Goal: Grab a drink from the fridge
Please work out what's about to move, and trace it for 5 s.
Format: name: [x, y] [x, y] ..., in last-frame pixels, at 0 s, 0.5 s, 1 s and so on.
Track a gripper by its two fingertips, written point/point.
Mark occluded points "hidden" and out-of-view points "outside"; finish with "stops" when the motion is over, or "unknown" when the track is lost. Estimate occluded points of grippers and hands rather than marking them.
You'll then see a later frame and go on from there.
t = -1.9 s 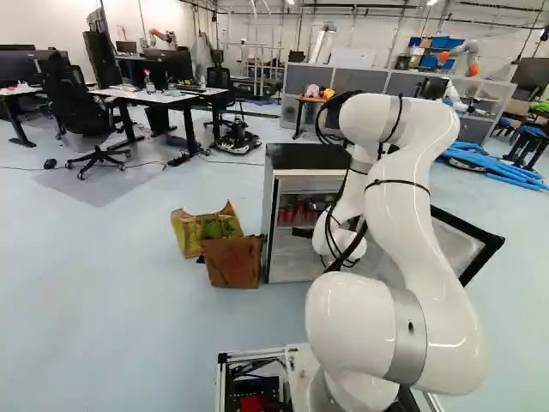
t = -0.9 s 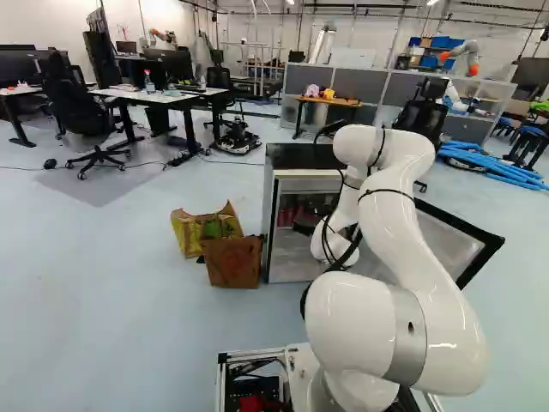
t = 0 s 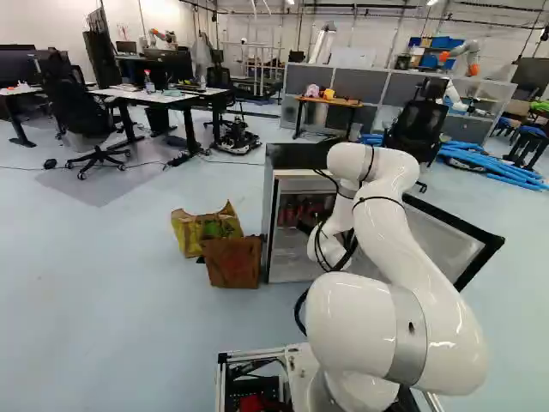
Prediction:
robot's right gripper: [299, 218]/[323, 219] [300, 218]/[320, 219] [301, 218]/[319, 218] [304, 217]/[316, 218] [306, 217]/[314, 217] [304, 217]/[316, 218] [303, 217]/[317, 218] [303, 217]/[317, 218] [302, 215]/[316, 216] stops

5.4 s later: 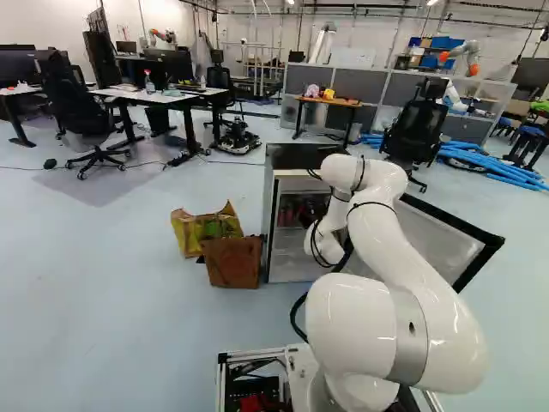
red soda can: [310, 213] [310, 213] [310, 213] [310, 214] [312, 215] [313, 216] [315, 217] [316, 219] [319, 219] [321, 217] [323, 213]
robot's right gripper: [300, 210]/[314, 210] [302, 209]/[315, 209] [304, 208]/[312, 208] [304, 209]/[312, 209] [305, 211]/[313, 211] [307, 211]/[315, 212] [308, 212]/[318, 213] [311, 213]/[320, 214] [313, 214]/[323, 215] [315, 212]/[326, 213] [317, 205]/[328, 206]

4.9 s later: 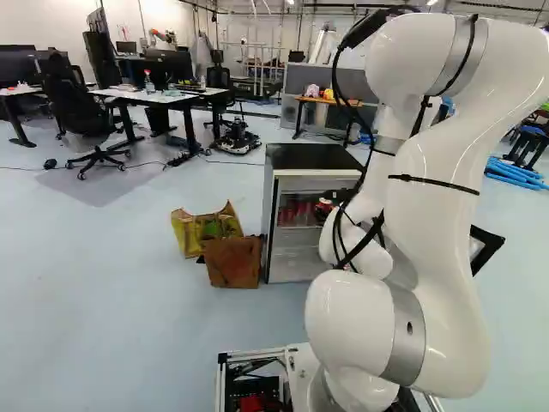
red soda can: [323, 214] [324, 210] [325, 207] [327, 201] [326, 195] [326, 187] [325, 179] [325, 170] [323, 164] [320, 160] [315, 157]
robot's right gripper: [317, 206]/[328, 207] [318, 199]/[330, 201] [319, 197]/[331, 198] [319, 195]/[331, 195] [319, 191]/[331, 191] [319, 185]/[331, 185] [319, 174]/[331, 174] [319, 163]/[330, 163] [316, 153]/[328, 152] [312, 150]/[324, 149] [310, 150]/[321, 149]

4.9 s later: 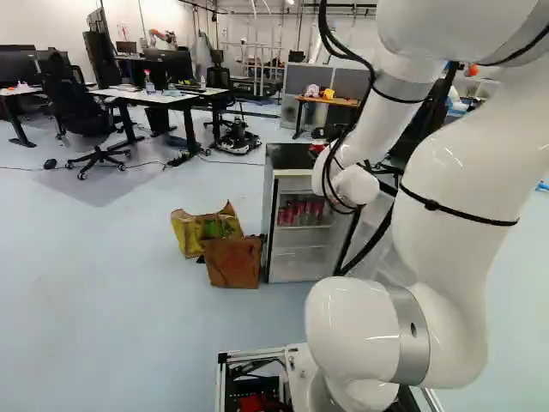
robot's right gripper: [310, 150]/[322, 149] [309, 150]/[319, 149] [307, 150]/[318, 150] [306, 150]/[316, 151] [307, 151]/[317, 152] [299, 151]/[327, 153] [299, 155]/[329, 157] [306, 161]/[337, 163] [317, 170]/[350, 174] [331, 175]/[367, 181] [346, 176]/[383, 183]

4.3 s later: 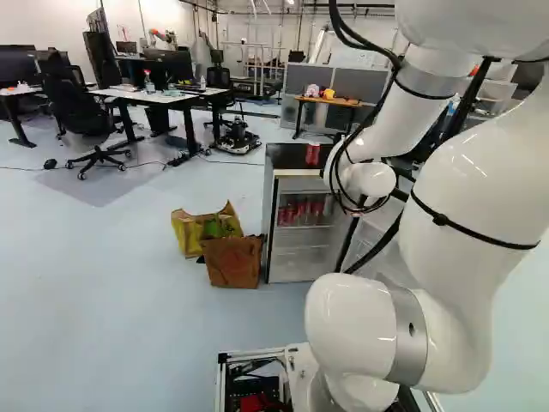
robot's right gripper: [326, 173]/[360, 178] [340, 176]/[377, 183] [354, 174]/[392, 181] [367, 171]/[407, 180] [380, 171]/[421, 181] [391, 177]/[432, 188] [402, 179]/[444, 191] [413, 181]/[455, 195] [418, 183]/[460, 198] [421, 186]/[461, 203] [421, 190]/[460, 207]

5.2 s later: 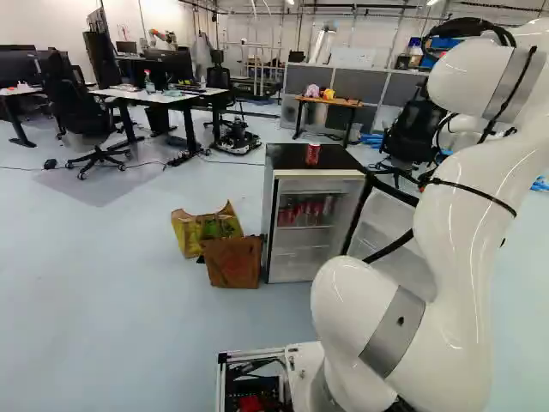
mini fridge door: [412, 253] [412, 253] [412, 253] [412, 253] [412, 253] [411, 254] [409, 256] [407, 257] [399, 262] [390, 265] [380, 268]
robot's right gripper: [421, 192]/[460, 209] [421, 194]/[458, 210] [418, 199]/[454, 216] [417, 202]/[453, 219] [419, 205]/[456, 223] [416, 207]/[454, 225] [412, 208]/[450, 226] [408, 209]/[446, 227] [403, 210]/[441, 229] [398, 212]/[437, 231] [393, 214]/[432, 234]

